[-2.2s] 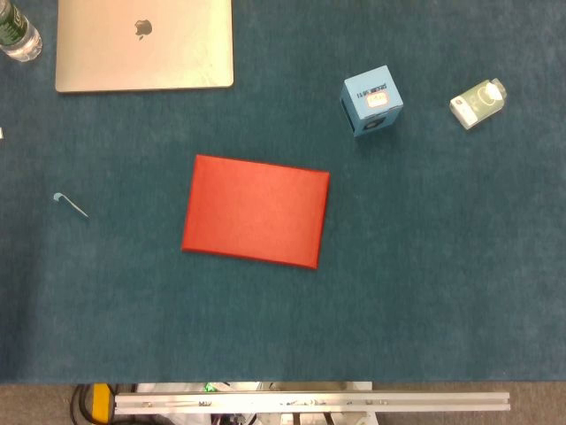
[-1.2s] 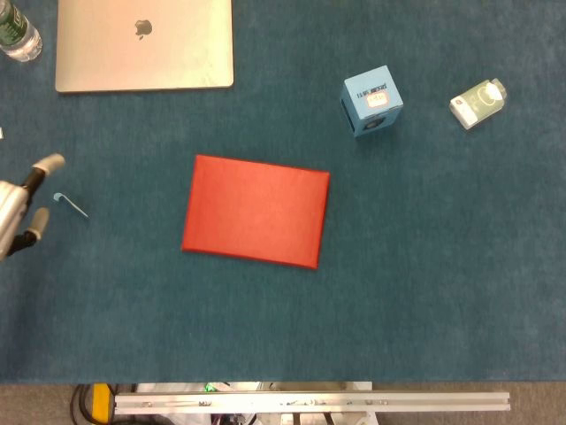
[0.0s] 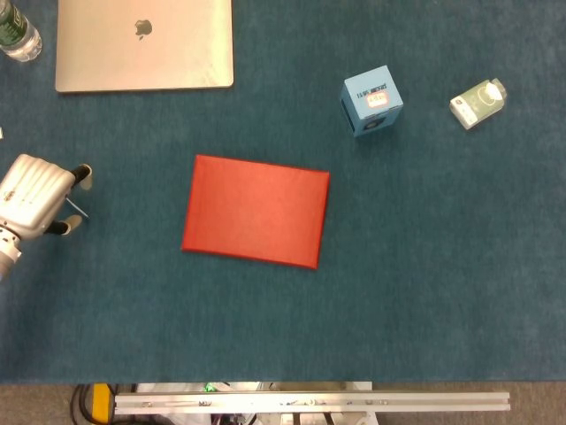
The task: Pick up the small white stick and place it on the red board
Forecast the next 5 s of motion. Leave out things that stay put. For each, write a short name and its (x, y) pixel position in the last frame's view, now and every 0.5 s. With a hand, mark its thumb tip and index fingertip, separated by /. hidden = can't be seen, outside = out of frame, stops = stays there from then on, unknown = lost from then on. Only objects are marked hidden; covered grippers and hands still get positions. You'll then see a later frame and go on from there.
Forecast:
small pale blue-white stick: (72, 204) (72, 204) (72, 204) (72, 204) (74, 204) (74, 204) (73, 203) (103, 201) (174, 211) (231, 227) (243, 228)
silver robot hand: (78, 219)/(87, 185) (79, 212)/(88, 190) (75, 213)/(85, 195) (71, 213)/(77, 198) (74, 207)/(77, 199) (74, 208)/(76, 200) (73, 207)/(75, 200) (102, 205)/(104, 198) (171, 214)/(178, 207) (228, 227)/(237, 221) (240, 221)/(252, 215)

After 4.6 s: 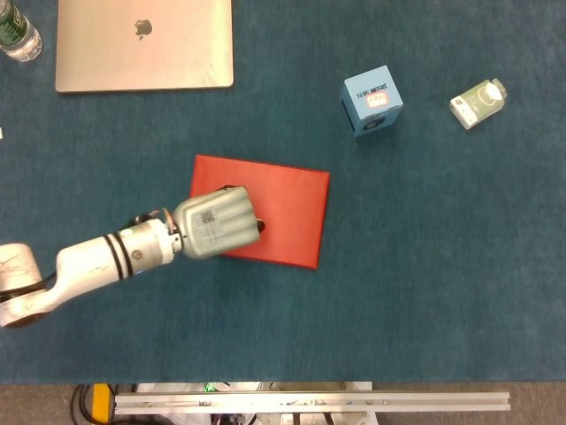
silver robot hand: (238, 229)/(248, 224) (240, 219)/(253, 213) (225, 213)/(254, 189) (257, 223)/(265, 169) (242, 208)/(271, 158) (228, 211)/(262, 173) (217, 225)/(251, 201) (209, 231)/(243, 217) (207, 227)/(240, 212) (205, 224)/(237, 209) (203, 220)/(235, 206)

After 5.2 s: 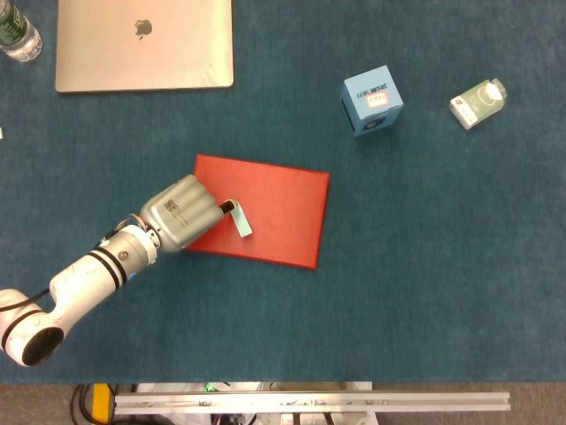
small pale blue-white stick: (239, 218) (236, 214) (235, 214) (234, 212) (233, 211) (233, 210) (229, 205) (224, 200) (225, 205) (230, 215) (232, 217)

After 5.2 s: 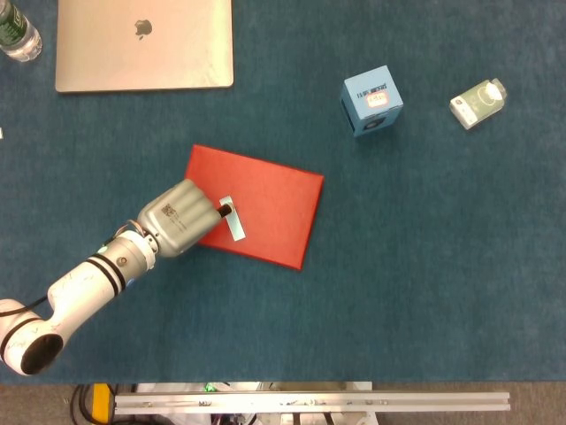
silver robot hand: (199, 223)/(231, 208) (199, 222)/(231, 207) (195, 213)/(227, 197) (189, 211)/(221, 195) (192, 212)/(225, 196) (195, 211)/(227, 195) (194, 209)/(226, 192) (192, 210)/(225, 193) (189, 212)/(221, 195) (176, 201)/(207, 176) (159, 188)/(187, 151)

